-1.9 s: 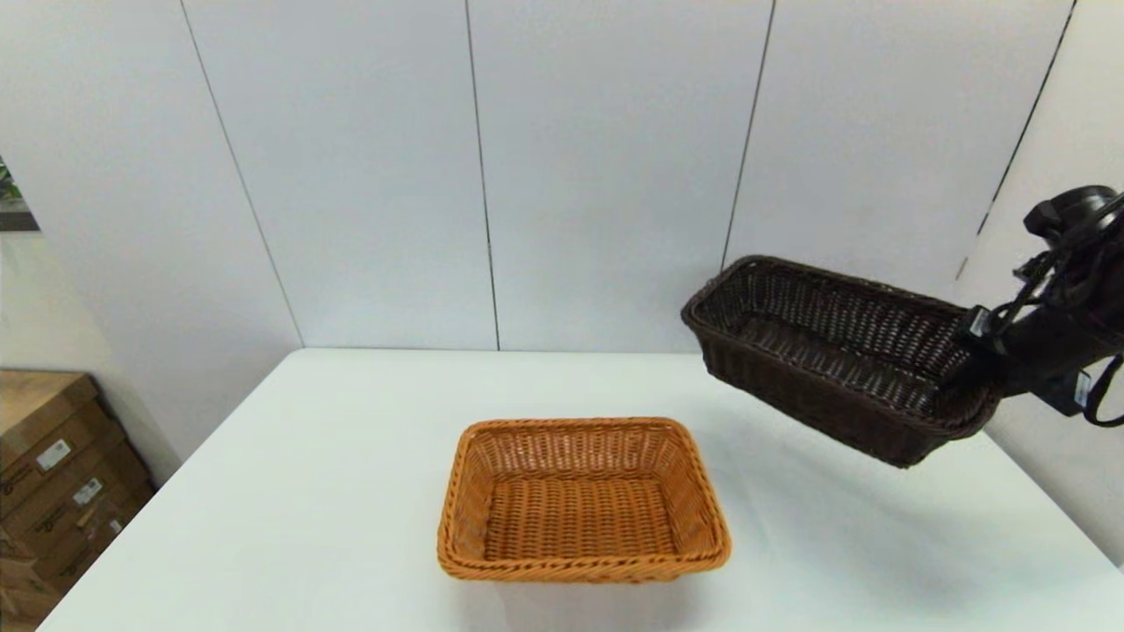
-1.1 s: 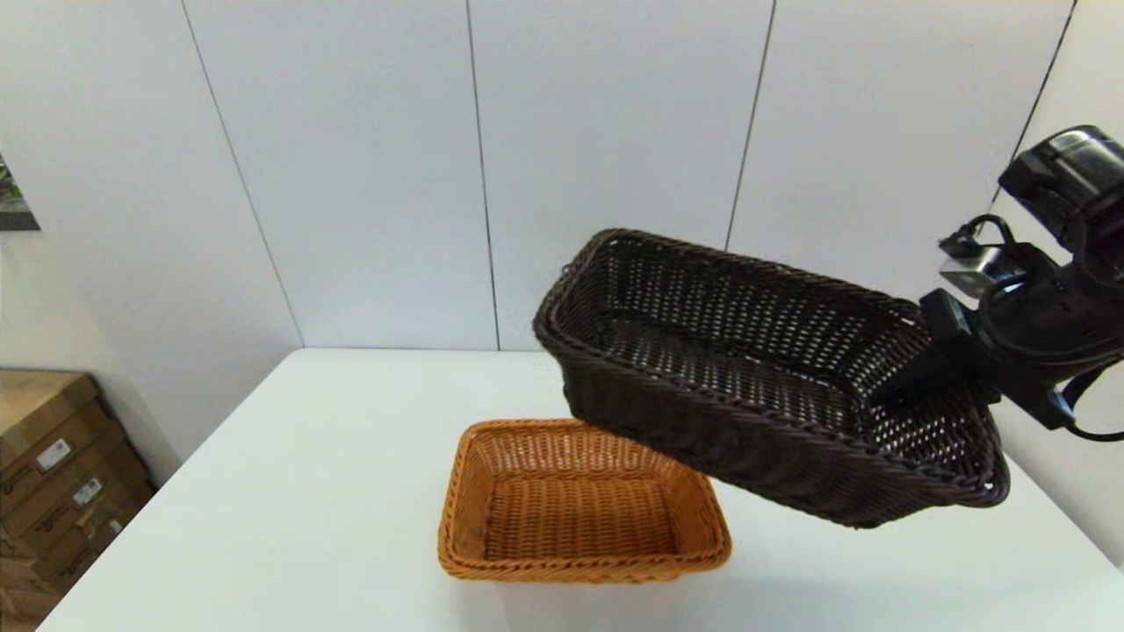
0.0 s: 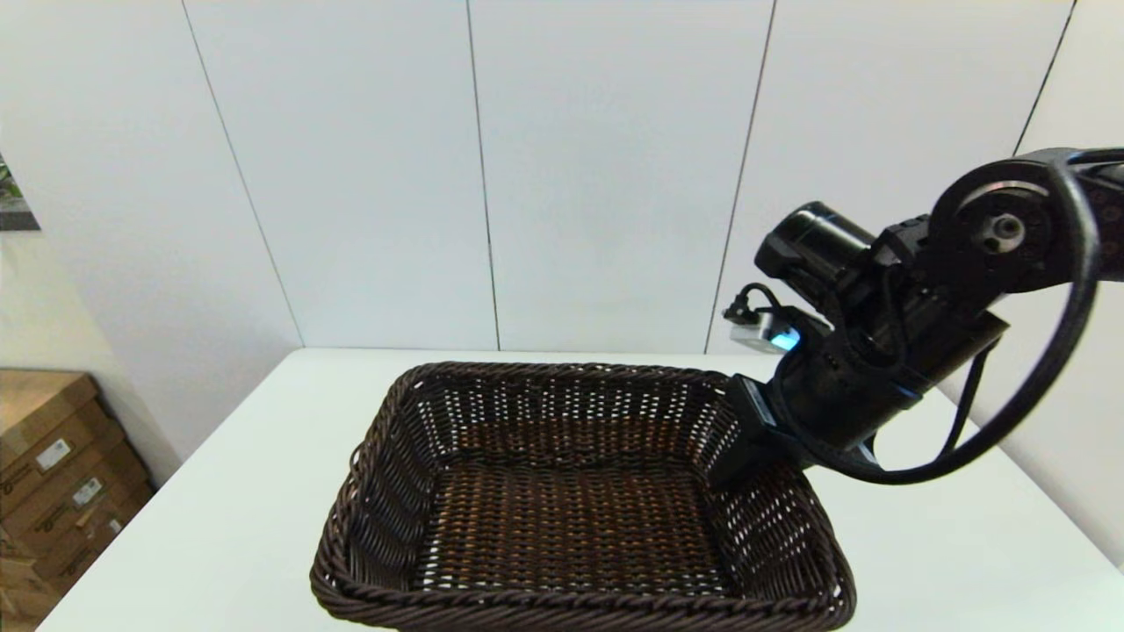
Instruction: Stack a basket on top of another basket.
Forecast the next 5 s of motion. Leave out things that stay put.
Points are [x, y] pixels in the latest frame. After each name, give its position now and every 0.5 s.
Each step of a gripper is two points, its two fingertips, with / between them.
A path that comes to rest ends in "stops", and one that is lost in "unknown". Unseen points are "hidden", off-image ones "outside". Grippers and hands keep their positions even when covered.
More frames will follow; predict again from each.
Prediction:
dark brown wicker basket: [580, 509] [554, 485] [548, 475] [558, 458] [577, 454] [580, 458] [579, 463] [577, 463] [576, 462] [584, 457] [588, 459]
robot's right gripper: [714, 484]/[727, 487] [673, 459]/[685, 463] [659, 451]/[670, 454] [665, 431]/[676, 433] [676, 430]/[686, 432] [676, 433]/[686, 435] [674, 443]/[684, 445] [669, 443]/[679, 445] [667, 441]/[676, 443] [676, 437]/[685, 439] [675, 434]/[694, 438]

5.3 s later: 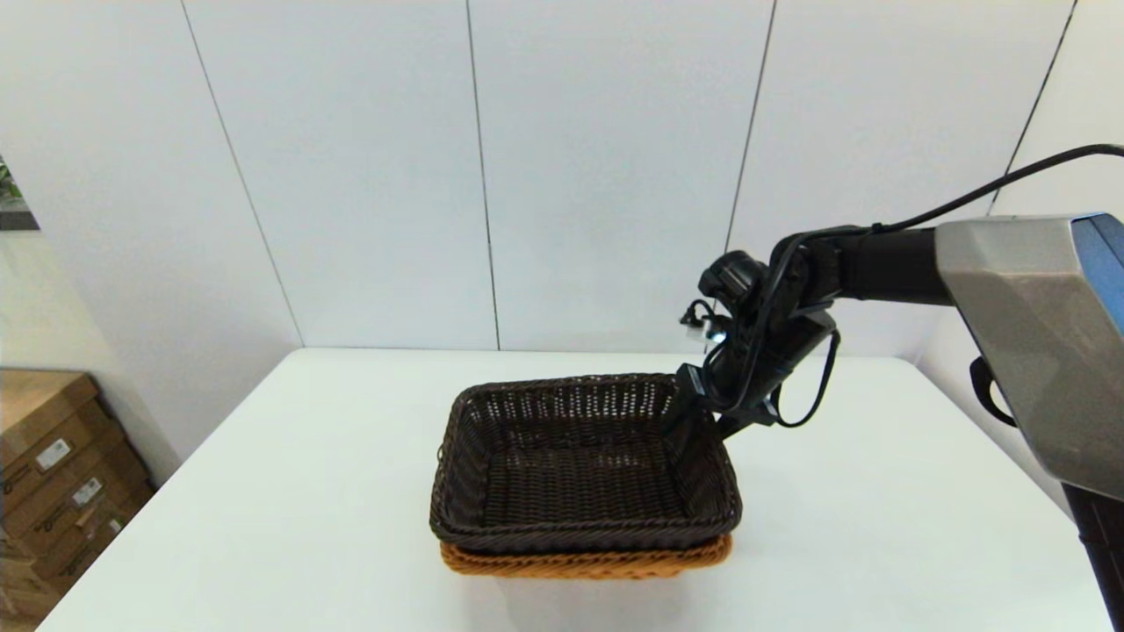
robot's right gripper: [664, 431]/[705, 440] [664, 409]/[720, 423] [703, 356]/[767, 377] [808, 365]/[889, 384] [1026, 451]/[1104, 453] outside outside outside outside outside outside

